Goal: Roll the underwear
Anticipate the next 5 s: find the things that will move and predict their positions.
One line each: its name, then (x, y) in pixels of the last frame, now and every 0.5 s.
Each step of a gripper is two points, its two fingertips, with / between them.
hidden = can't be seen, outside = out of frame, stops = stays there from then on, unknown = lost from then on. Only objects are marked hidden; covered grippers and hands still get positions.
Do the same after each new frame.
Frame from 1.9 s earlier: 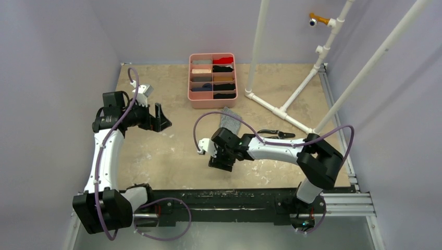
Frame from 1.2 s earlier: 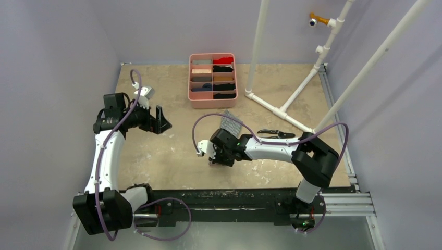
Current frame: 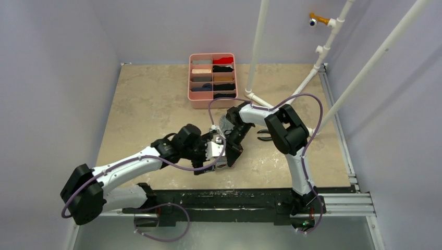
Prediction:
grey striped underwear: (224, 141) (225, 142) (225, 143) (226, 143) (227, 144) (229, 145) (231, 146) (226, 144) (221, 142) (216, 141) (213, 140)
robot's left gripper: (210, 149)/(212, 169) (221, 148)/(224, 168) (223, 154)/(226, 173) (225, 159)/(227, 171) (228, 165)/(228, 166) (229, 165)/(229, 166) (227, 163)/(228, 164) (220, 157)/(220, 157) (219, 155)/(219, 155) stops
robot's right gripper: (228, 166)/(228, 166) (230, 167)/(230, 167) (231, 167)/(231, 167) (232, 167)/(232, 167) (232, 167)/(232, 167) (234, 162)/(235, 160) (238, 152)/(238, 149) (239, 148)/(240, 144) (230, 152)/(231, 144) (222, 159)/(222, 151) (222, 157)/(221, 150)

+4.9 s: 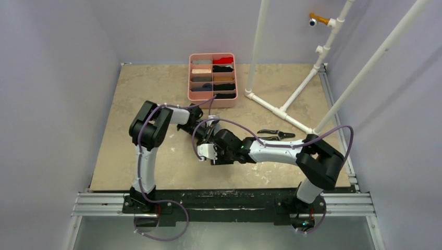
grey striped underwear: (213, 140) (213, 140) hidden hidden (207, 151) (206, 152) (205, 155) (204, 157) (204, 157) (207, 156) (217, 152)
robot's left gripper: (218, 154)/(218, 154) (217, 154)/(218, 154) (215, 154)/(218, 152) (209, 155)/(214, 151) (205, 153)/(212, 151) (201, 150)/(208, 149) (186, 144)/(194, 147) (163, 132)/(172, 134) (150, 132)/(160, 136) (162, 138)/(170, 147) (183, 145)/(188, 155)
robot's right gripper: (222, 158)/(222, 151) (221, 153)/(221, 151) (221, 155)/(221, 155) (219, 163)/(219, 163) (216, 168)/(216, 168) (211, 171)/(211, 171) (211, 176)/(211, 175) (210, 177)/(210, 177) (209, 177)/(209, 177) (211, 175)/(211, 175) (221, 170)/(221, 170)

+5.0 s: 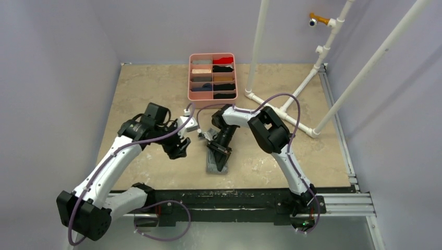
grey striped underwear: (216, 152) (228, 149) (231, 148) (232, 148) (237, 148) (240, 148) (241, 146) (242, 146) (241, 146) (233, 143) (228, 142)
robot's left gripper: (181, 144)/(186, 154) (217, 151)/(219, 164) (223, 155)/(225, 168) (224, 160)/(226, 171) (229, 165)/(229, 165) (231, 164)/(232, 165) (233, 162)/(233, 162) (234, 160)/(234, 161) (233, 160)/(233, 160) (228, 156)/(229, 157) (225, 156)/(225, 156)
robot's right gripper: (220, 170)/(220, 170) (227, 167)/(227, 167) (231, 166)/(231, 166) (232, 166)/(232, 166) (235, 166)/(236, 166) (238, 164)/(240, 163) (241, 158)/(242, 157) (244, 153)/(245, 153) (249, 145)/(251, 144) (252, 135)/(253, 132) (251, 139)/(252, 134)

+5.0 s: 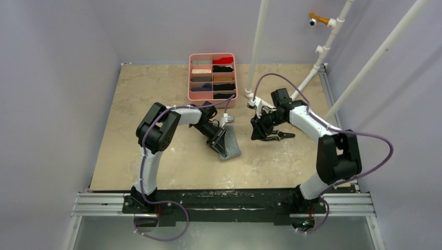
grey striped underwear: (228, 142) (226, 142) (225, 142) (224, 142) hidden hidden hidden (215, 149) (212, 156) (210, 161) (212, 163)
robot's left gripper: (225, 156)/(226, 156) (223, 156)/(224, 156) (223, 156)/(224, 155) (223, 156)/(224, 155) (222, 155)/(224, 154) (214, 152)/(219, 149) (210, 146)/(216, 143) (209, 144)/(215, 141) (195, 136)/(203, 137) (177, 131)/(186, 133) (160, 130)/(171, 133)
robot's right gripper: (251, 139)/(253, 134) (235, 146)/(236, 137) (232, 158)/(231, 148) (231, 156)/(230, 148) (229, 155)/(229, 154) (225, 159)/(225, 158) (224, 163)/(224, 161) (221, 165)/(221, 163) (218, 173)/(217, 171) (216, 177)/(216, 176) (216, 178)/(216, 177)

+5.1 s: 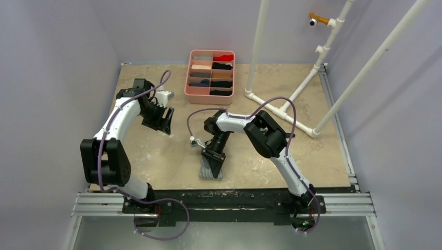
grey striped underwear: (212, 164) (220, 164) (226, 162) (233, 160) (237, 158) (238, 158) (240, 157) (244, 155) (245, 154) (242, 154) (240, 153)
robot's left gripper: (159, 130)/(170, 134) (168, 134)/(177, 140) (211, 147)/(214, 160) (230, 154)/(230, 168) (230, 158)/(230, 171) (233, 161)/(233, 170) (234, 164)/(234, 165) (239, 164)/(239, 165) (238, 163)/(238, 163) (236, 161)/(237, 162) (235, 161)/(235, 161)
robot's right gripper: (216, 178)/(216, 177) (225, 176)/(225, 176) (237, 171)/(237, 170) (241, 169)/(241, 169) (241, 169)/(242, 169) (242, 169)/(242, 168) (243, 168)/(244, 168) (247, 165)/(249, 165) (248, 159)/(250, 158) (250, 144)/(252, 142) (250, 143)/(252, 141)

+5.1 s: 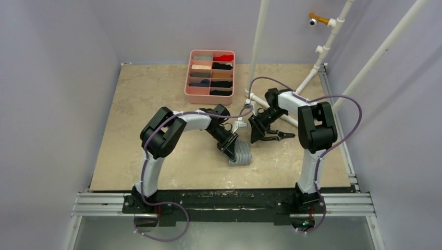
grey striped underwear: (239, 153) (236, 153) (235, 153) (234, 152) (234, 152) (233, 152) (230, 153) (228, 153) (226, 155) (227, 159) (232, 160)
robot's left gripper: (234, 160)/(234, 161) (231, 160)/(231, 160) (229, 160)/(230, 159) (229, 160)/(230, 159) (229, 159)/(230, 159) (228, 159)/(229, 158) (219, 156)/(225, 153) (205, 148)/(212, 146) (180, 140)/(188, 139) (176, 142)/(184, 145) (198, 142)/(204, 151)
robot's right gripper: (251, 142)/(252, 140) (253, 141)/(255, 137) (241, 150)/(242, 142) (237, 160)/(238, 150) (235, 162)/(236, 155) (235, 161)/(235, 158) (231, 163)/(231, 159) (229, 165)/(229, 162) (229, 164)/(229, 162) (229, 169)/(230, 169) (235, 169)/(236, 169)

